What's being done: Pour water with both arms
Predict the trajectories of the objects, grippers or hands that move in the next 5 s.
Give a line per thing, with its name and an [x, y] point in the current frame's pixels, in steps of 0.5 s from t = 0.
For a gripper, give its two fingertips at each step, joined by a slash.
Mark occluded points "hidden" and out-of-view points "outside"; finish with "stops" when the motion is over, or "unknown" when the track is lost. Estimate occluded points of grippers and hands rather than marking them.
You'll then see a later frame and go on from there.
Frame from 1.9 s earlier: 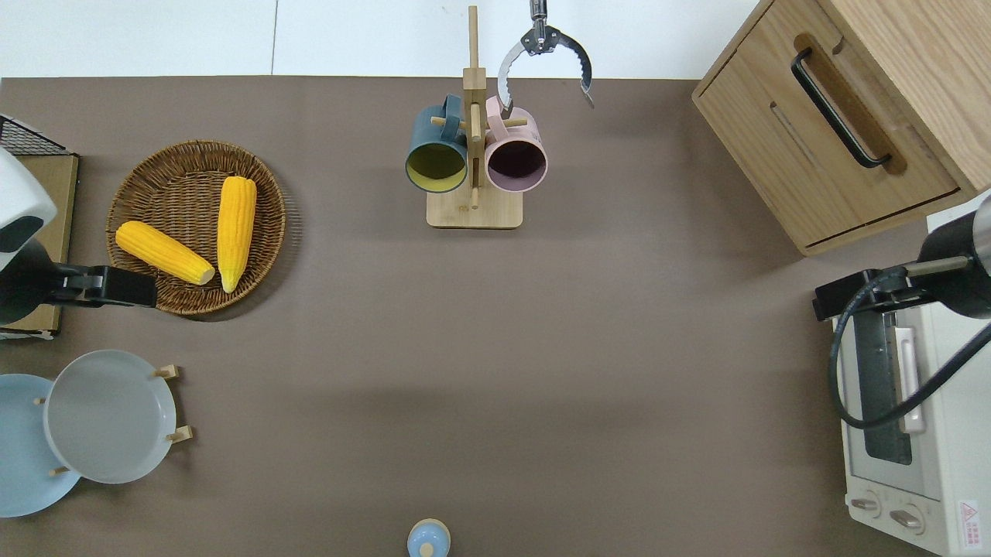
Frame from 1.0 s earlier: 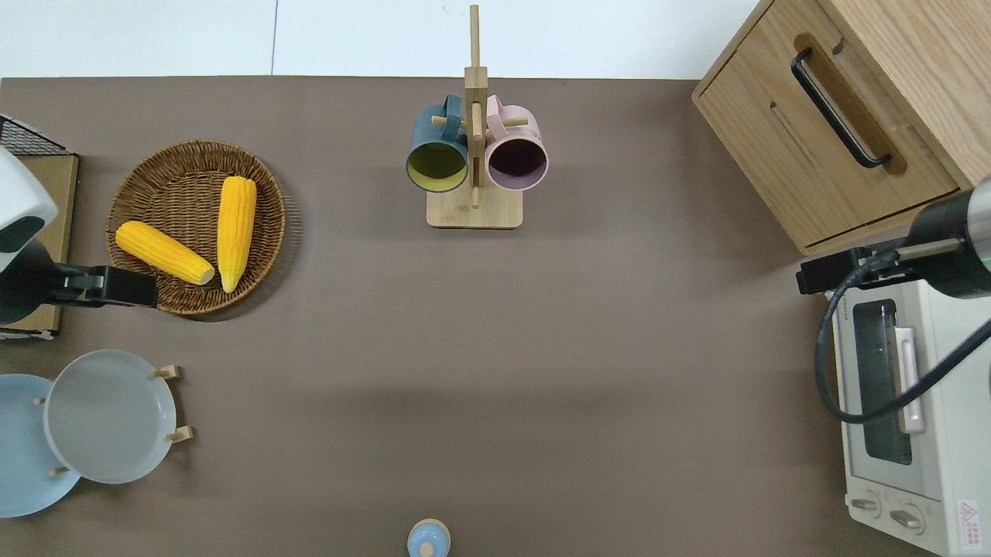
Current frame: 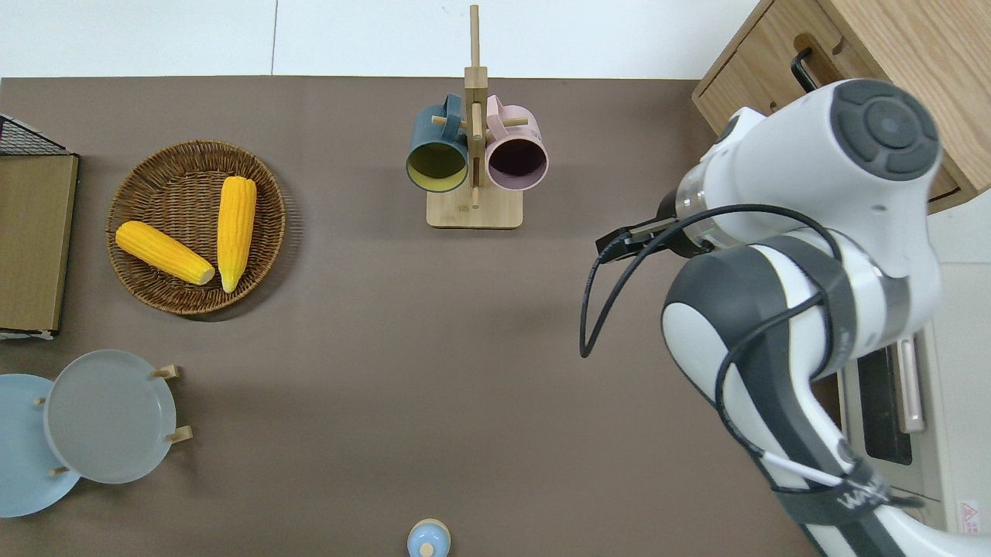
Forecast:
pink mug: [516, 150] [516, 150] [516, 150] [516, 147] [518, 140] [520, 133] [524, 132] [541, 130] [577, 130] [629, 168] [649, 213]
white and clear water bottle: hidden hidden hidden hidden hidden hidden hidden hidden hidden [6, 302] [27, 322]
left gripper: outside outside outside outside outside outside outside outside outside [0, 322]/[22, 274] [20, 347]/[52, 301]
right gripper: [692, 221]/[703, 243] [616, 189]/[635, 211] [565, 168]/[591, 180] [531, 156]/[559, 156] [533, 148]/[553, 143] [535, 143]/[552, 137] [540, 142]/[557, 136] [557, 141]/[574, 135] [594, 141]/[611, 135] [649, 177]/[666, 170] [671, 221]/[687, 215]

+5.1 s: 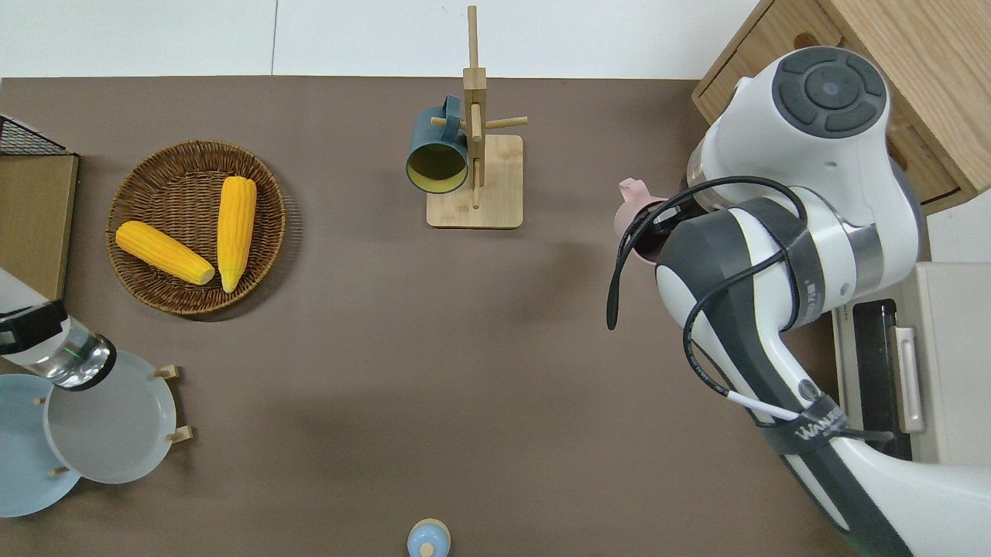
pink mug: [649, 223] [591, 274] [484, 310] [392, 325] [366, 330] [350, 330] stops
white and clear water bottle: [36, 330] [70, 358] [114, 380] [148, 394] [152, 396] [158, 399] [181, 401] [223, 402] [265, 403] [295, 401] [313, 398]
left gripper: [28, 357]/[64, 313] [70, 395]/[108, 351] [121, 419]/[160, 376] [154, 432]/[192, 391] [158, 434]/[195, 393] [164, 435]/[201, 396] [184, 435]/[223, 400] [218, 432]/[262, 405] [253, 428]/[302, 410] [277, 420]/[329, 407] [293, 409]/[348, 403]
right gripper: [671, 231]/[687, 224] [612, 282]/[629, 278] [504, 319]/[520, 318] [411, 336]/[426, 337] [384, 340]/[399, 342] [365, 338]/[385, 342] [400, 321]/[427, 331] [507, 292]/[526, 310] [614, 264]/[625, 290] [727, 246]/[733, 276] [810, 242]/[814, 271]

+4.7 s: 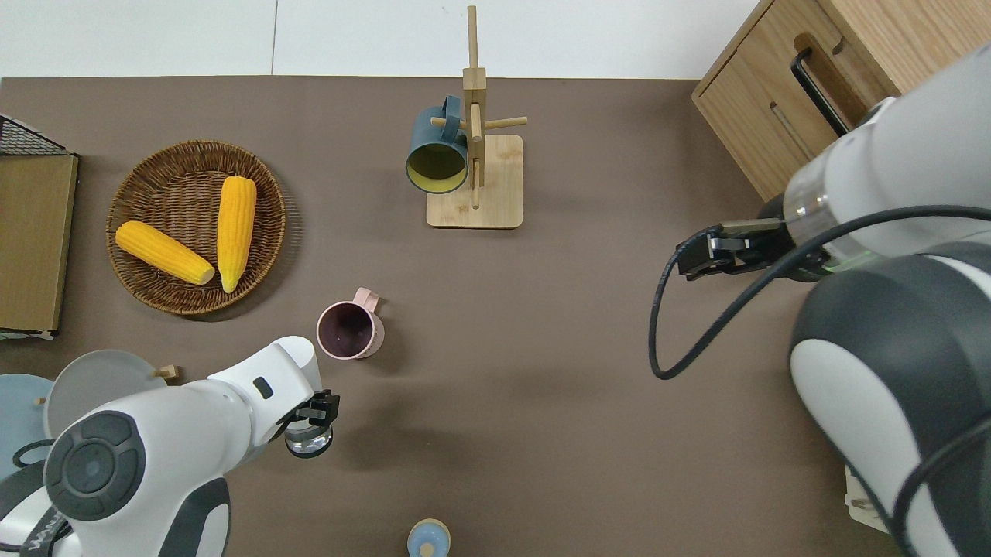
left gripper: [283, 416]/[336, 404] [298, 406]/[353, 402] [297, 397]/[356, 395] [296, 387]/[358, 387] [294, 379]/[359, 381] [294, 379]/[359, 381] [292, 379]/[358, 381] [291, 379]/[357, 380] [291, 378]/[356, 379] stops
right gripper: [766, 243]/[771, 272] [832, 241]/[835, 271] [849, 240]/[852, 269] [863, 238]/[866, 266] [875, 236]/[878, 264] [881, 233]/[884, 261] [904, 230]/[907, 258] stops

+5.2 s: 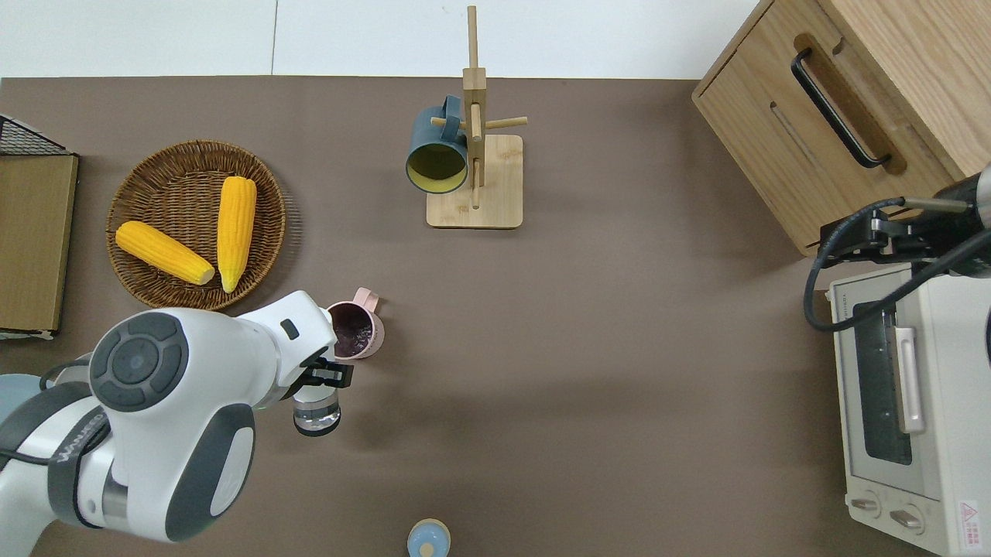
white and clear water bottle: [313, 373] [303, 376] [252, 350] [132, 284] [3, 213] hidden hidden hidden hidden hidden hidden
left gripper: [288, 378]/[348, 376] [280, 387]/[339, 382] [234, 370]/[286, 351] [126, 312]/[158, 280] [0, 232]/[5, 190] outside outside outside outside outside outside

